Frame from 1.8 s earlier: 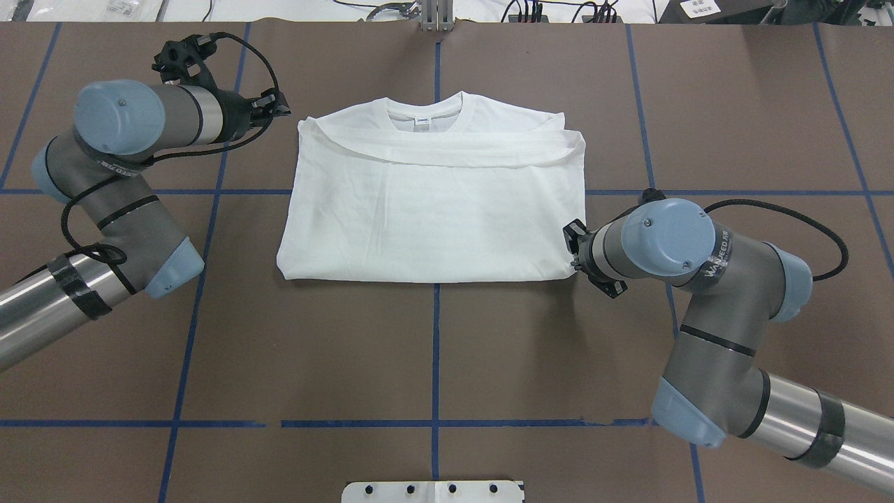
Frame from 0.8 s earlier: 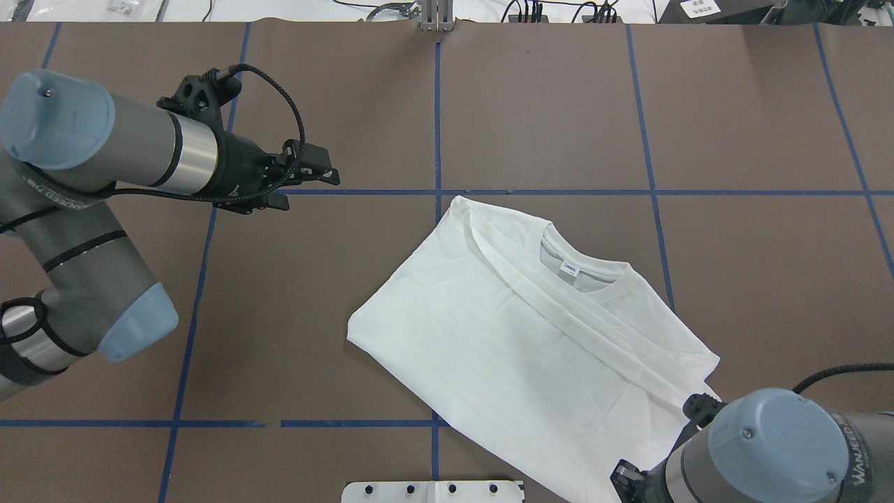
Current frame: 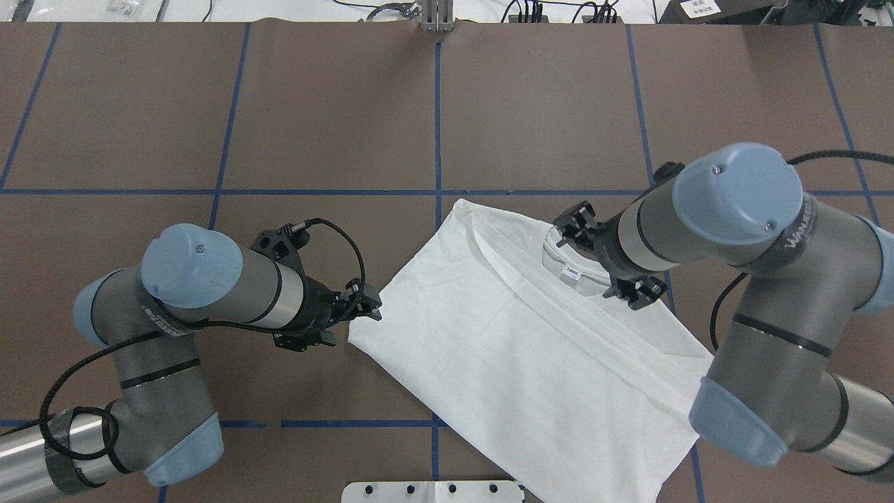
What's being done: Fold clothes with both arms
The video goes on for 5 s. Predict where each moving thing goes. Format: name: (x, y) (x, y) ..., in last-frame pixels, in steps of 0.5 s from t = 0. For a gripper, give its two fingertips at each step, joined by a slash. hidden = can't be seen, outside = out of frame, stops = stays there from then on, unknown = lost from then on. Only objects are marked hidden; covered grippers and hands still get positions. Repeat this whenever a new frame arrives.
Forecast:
white T-shirt: (536, 349) (536, 349) (536, 348) (504, 308) (473, 268) (460, 248) stops
robot's left gripper: (335, 337)/(377, 314) (348, 353)/(385, 335) (361, 333)/(369, 329) (343, 265)/(344, 265) (367, 146)/(368, 146) (373, 95)/(385, 90) (343, 92)/(370, 79) (319, 93)/(348, 78) stops
robot's right gripper: (564, 250)/(606, 297) (579, 202)/(625, 241) (584, 204)/(629, 241) (585, 205)/(630, 243) (582, 210)/(627, 247) (558, 226)/(604, 261) (517, 291)/(567, 315) (487, 348)/(542, 349) (490, 367)/(542, 356) (518, 354)/(569, 337) (569, 347)/(621, 329)

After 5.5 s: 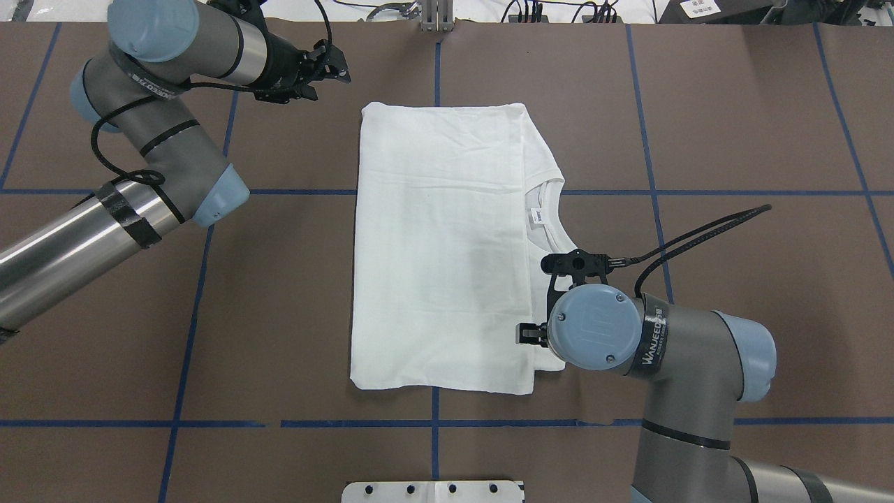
robot's left gripper: (317, 94)/(348, 78) (316, 94)/(347, 79) (313, 98)/(344, 82) (313, 100)/(344, 84) (312, 100)/(343, 85) (312, 101)/(342, 85) (312, 100)/(343, 84) (317, 114)/(347, 97) (355, 214)/(384, 191) (338, 326)/(370, 302) (334, 372)/(367, 350)
robot's right gripper: (538, 337)/(594, 339) (512, 338)/(556, 374) (512, 345)/(543, 392) (514, 345)/(544, 390) (512, 344)/(539, 386) (515, 343)/(539, 379) (526, 357)/(529, 361) stops

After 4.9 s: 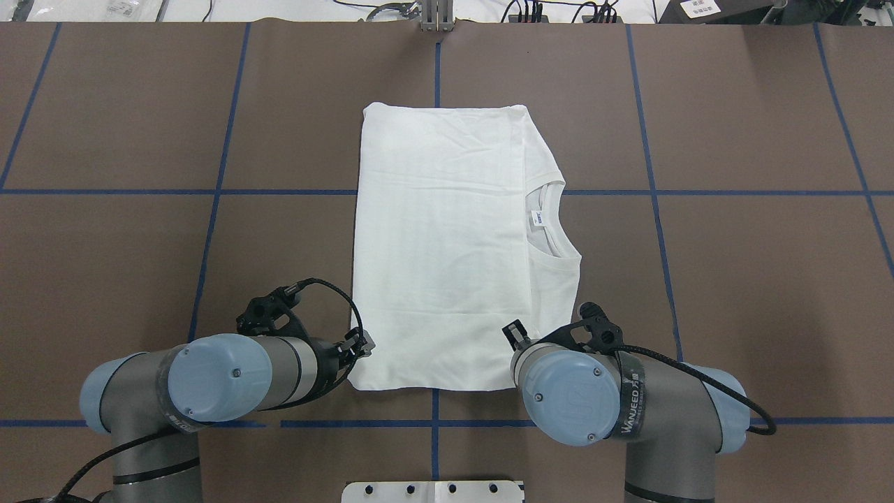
white T-shirt: (457, 249) (459, 251) (460, 254) (461, 254) (464, 267) (471, 292) (476, 286) (479, 247) (478, 227) (477, 216) (478, 208)
robot's left gripper: (334, 371)/(367, 348) (342, 377)/(371, 357) (348, 386)/(374, 368) (363, 381)/(369, 377) (367, 386)/(368, 385) (366, 394)/(368, 393) (375, 321)/(376, 319) (386, 220)/(387, 219) (393, 166)/(395, 165) (361, 117)/(376, 110) (339, 111)/(369, 100)
robot's right gripper: (526, 356)/(527, 358) (528, 357)/(529, 358) (530, 357)/(531, 359) (530, 357)/(531, 359) (529, 372)/(531, 374) (535, 417)/(536, 419) (557, 349)/(559, 351) (557, 241)/(559, 243) (539, 175)/(540, 176) (540, 114)/(559, 125) (584, 82)/(630, 100)

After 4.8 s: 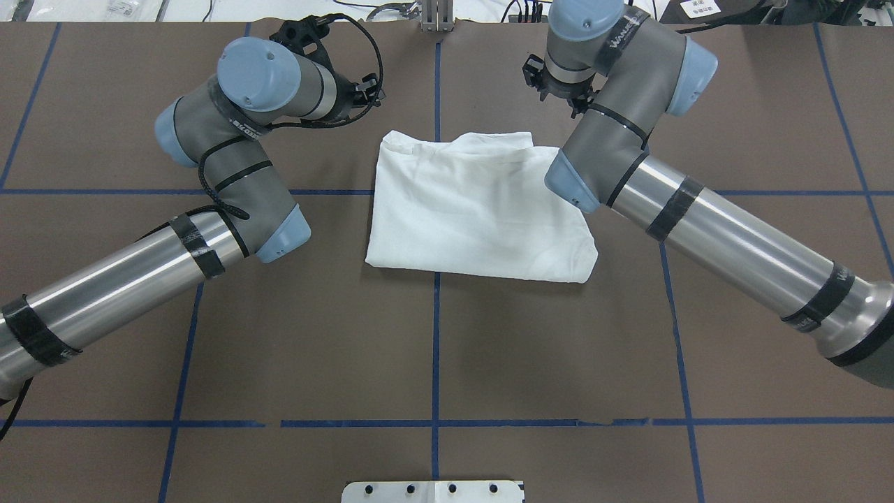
robot's left gripper: (346, 111)/(375, 98) (291, 116)/(321, 112) (124, 99)/(157, 111) outside outside outside outside outside outside outside outside
robot's right gripper: (558, 86)/(597, 104) (657, 84)/(707, 97) (822, 124)/(877, 127) outside outside outside outside outside stops

